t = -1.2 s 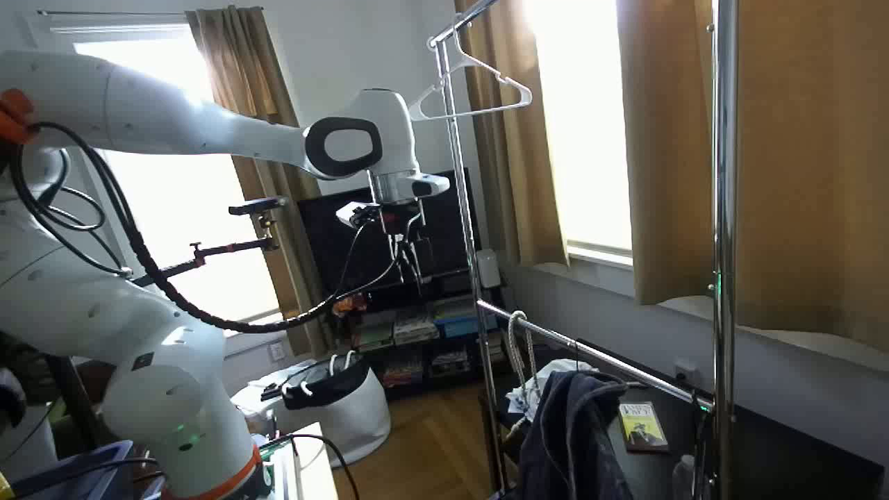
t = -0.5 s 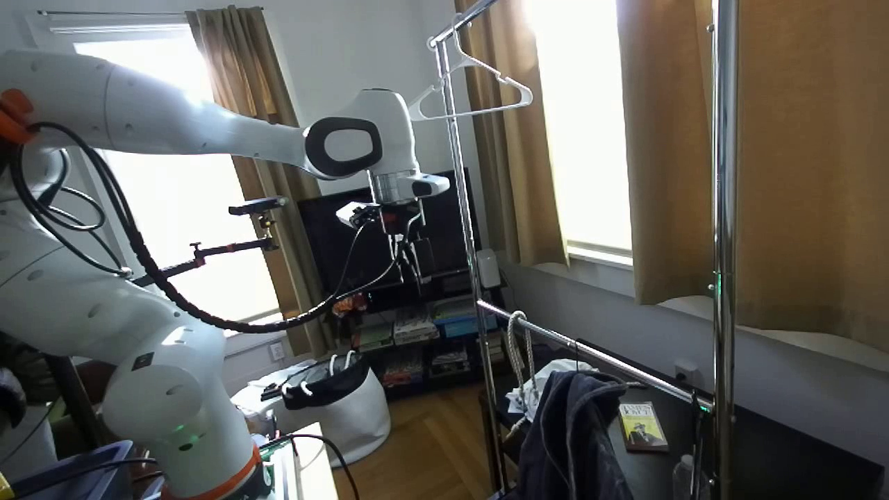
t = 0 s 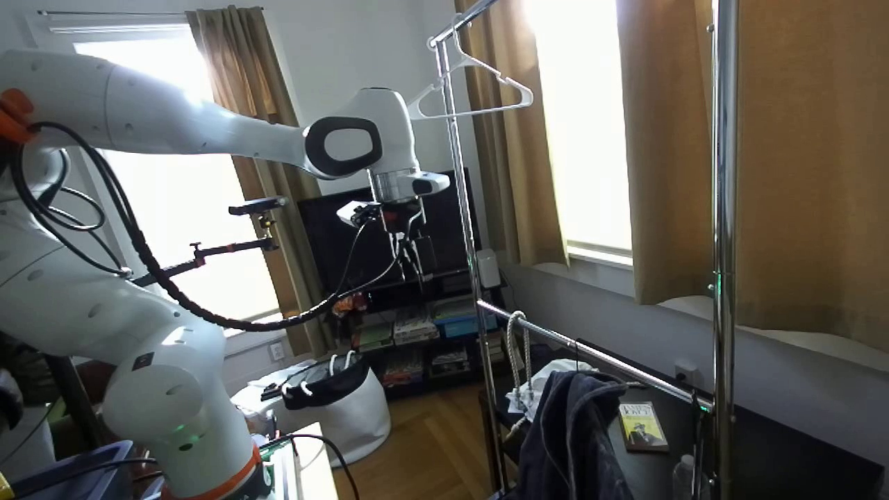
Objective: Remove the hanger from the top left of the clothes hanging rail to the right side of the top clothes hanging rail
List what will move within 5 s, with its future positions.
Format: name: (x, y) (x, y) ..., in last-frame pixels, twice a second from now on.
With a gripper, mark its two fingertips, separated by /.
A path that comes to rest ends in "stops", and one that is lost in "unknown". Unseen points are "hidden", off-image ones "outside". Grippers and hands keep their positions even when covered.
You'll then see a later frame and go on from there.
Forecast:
white plastic hanger: (469, 83) (469, 83) (469, 83) (469, 83) (469, 83) (469, 83) (469, 76) (470, 75) (476, 88) (490, 156) (509, 226)
gripper: (428, 293)/(411, 282) (446, 219)/(423, 221) (423, 142)/(398, 154) (410, 119)/(384, 132) (417, 109)/(395, 119) (423, 116)/(414, 121) (423, 115)/(422, 115) (421, 99)/(420, 99) (425, 125)/(424, 125) (428, 182)/(427, 182) (416, 285)/(416, 285)

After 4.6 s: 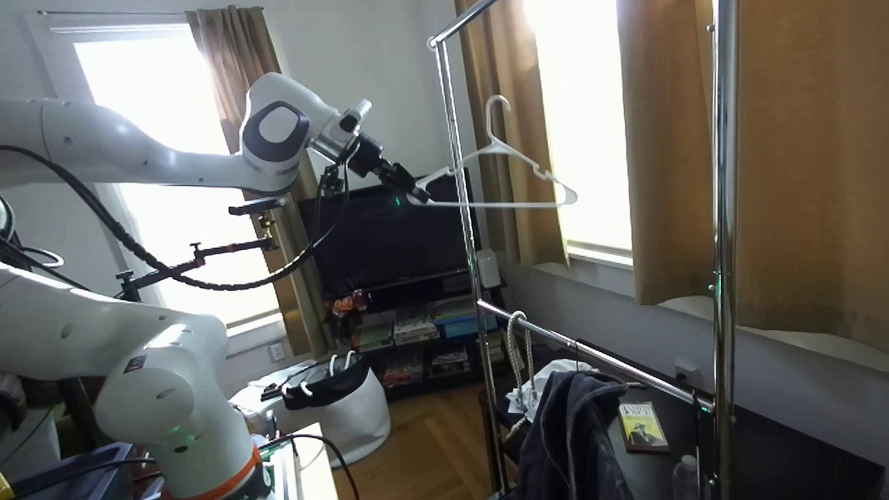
white plastic hanger: (493, 169) (512, 240) (532, 311) (565, 331) (627, 247) (665, 187) (680, 104) hidden hidden hidden hidden
gripper: (428, 201)/(428, 201) (411, 301)/(411, 300) (404, 312)/(404, 311) (436, 315)/(438, 314) (491, 231)/(492, 230) (500, 207)/(500, 207) (553, 153)/(550, 152) (564, 29)/(561, 30) outside outside outside

